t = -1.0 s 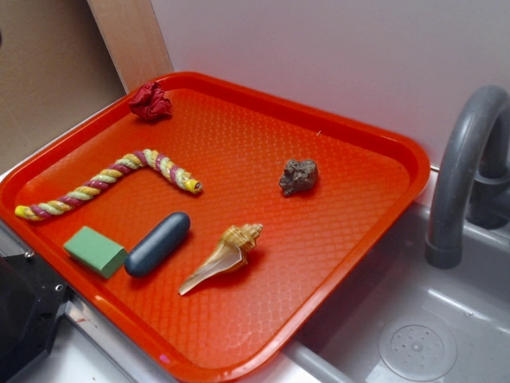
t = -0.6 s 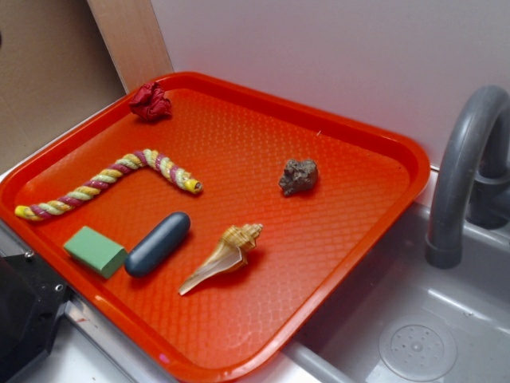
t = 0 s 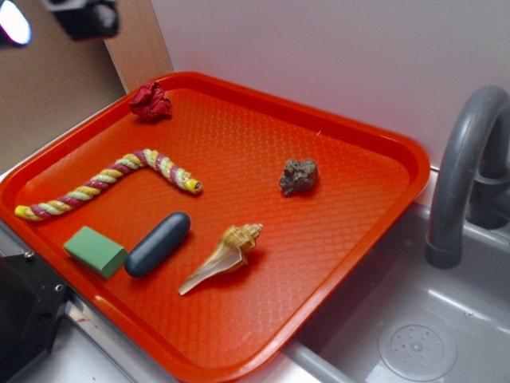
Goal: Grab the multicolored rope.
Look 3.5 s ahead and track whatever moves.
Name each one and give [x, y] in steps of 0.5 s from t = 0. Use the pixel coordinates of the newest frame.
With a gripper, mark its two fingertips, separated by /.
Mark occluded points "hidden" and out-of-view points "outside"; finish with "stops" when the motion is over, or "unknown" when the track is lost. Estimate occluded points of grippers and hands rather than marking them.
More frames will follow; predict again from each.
multicolored twisted rope: [112, 179] [112, 179] [112, 179] [112, 179] [117, 168] [129, 142] [142, 115] [152, 94]
robot's right gripper: [34, 45]/[102, 36] [95, 107]/[160, 83] [133, 151]/[189, 129] [154, 167]/[206, 147] [161, 186]/[198, 172] [170, 180]/[193, 172] [169, 129]/[191, 133] [152, 44]/[173, 53]

